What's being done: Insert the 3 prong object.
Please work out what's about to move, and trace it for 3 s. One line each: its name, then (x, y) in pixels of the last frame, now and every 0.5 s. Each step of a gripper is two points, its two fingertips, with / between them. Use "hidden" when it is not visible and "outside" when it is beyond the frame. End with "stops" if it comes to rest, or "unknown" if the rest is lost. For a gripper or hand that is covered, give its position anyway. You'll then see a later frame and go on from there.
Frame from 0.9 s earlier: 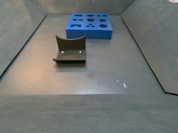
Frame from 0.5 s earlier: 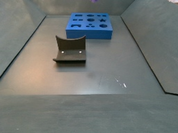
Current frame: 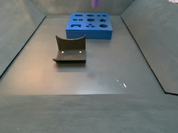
purple three-prong peg: (96, 3) (96, 8) (95, 10) (92, 10) (91, 11) (91, 14) (93, 19)
robot gripper: outside outside outside outside (95, 2)/(88, 0) (95, 8)/(88, 6) (97, 14)/(90, 12)

